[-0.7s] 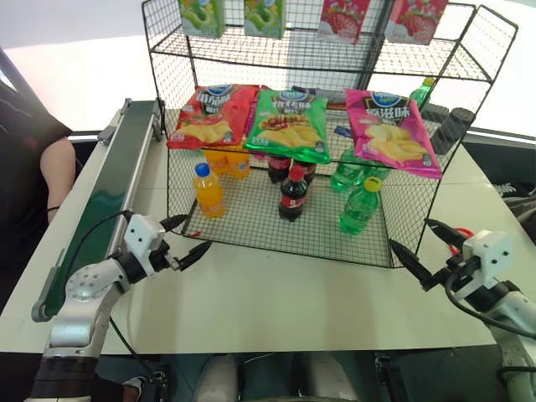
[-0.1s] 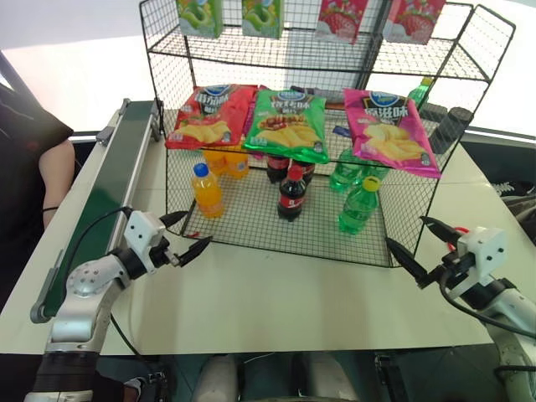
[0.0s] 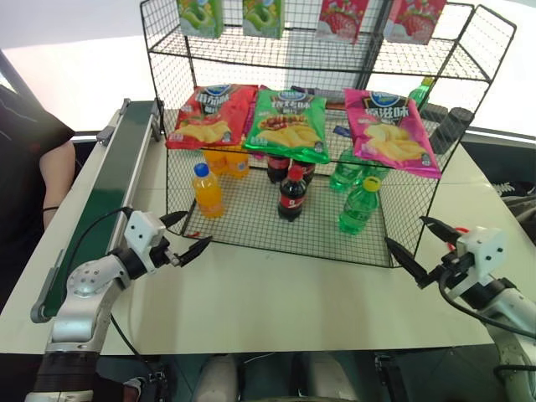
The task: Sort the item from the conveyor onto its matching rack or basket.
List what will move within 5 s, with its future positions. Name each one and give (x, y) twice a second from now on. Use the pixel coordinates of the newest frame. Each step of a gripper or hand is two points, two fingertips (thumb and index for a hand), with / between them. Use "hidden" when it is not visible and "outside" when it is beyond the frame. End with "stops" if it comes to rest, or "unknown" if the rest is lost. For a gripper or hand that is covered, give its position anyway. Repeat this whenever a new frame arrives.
green soda bottle with yellow cap: (359, 206) (359, 206) (359, 206) (356, 205) (342, 214) (176, 120) (88, 57) (105, 78) (111, 94) (113, 111) (100, 138)
left gripper: (188, 212)/(213, 236) (187, 214)/(211, 238) (186, 216)/(209, 240) (186, 219)/(211, 244) (187, 224)/(211, 248) (187, 222)/(212, 245) (186, 216)/(214, 236) (155, 210)/(187, 222) (117, 205)/(153, 209) (86, 202)/(126, 200) (78, 204)/(119, 202)
right gripper: (384, 237)/(420, 217) (381, 238)/(416, 217) (378, 239)/(412, 218) (374, 243)/(407, 222) (369, 247)/(402, 227) (364, 242)/(396, 220) (354, 236)/(386, 213) (327, 242)/(356, 216) (298, 250)/(323, 222) (272, 259)/(294, 229) (271, 261)/(291, 229)
human hand: outside outside (278, 174)/(291, 191) (333, 179)/(348, 195) (345, 185)/(361, 198) outside (77, 36)/(95, 35) outside outside outside outside

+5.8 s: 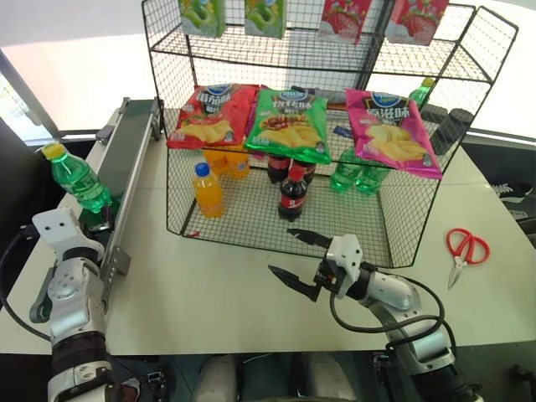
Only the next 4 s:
green soda bottle with yellow cap: (80, 180) (68, 202) (59, 161) (221, 203) (282, 224) (286, 225) (343, 219) (359, 208) (362, 205)
left gripper: (65, 207)/(107, 205) (60, 206)/(97, 202) (57, 173)/(95, 168) (208, 209)/(239, 222) (271, 219)/(292, 250) (272, 213)/(298, 254) (250, 213)/(270, 243) (254, 213)/(275, 244) (256, 214)/(276, 246)
right gripper: (268, 265)/(286, 229) (261, 264)/(280, 227) (262, 263)/(280, 226) (271, 245)/(292, 212) (264, 238)/(292, 204) (266, 234)/(293, 209) (325, 218)/(356, 209) (343, 204)/(375, 204) (351, 205)/(385, 200)

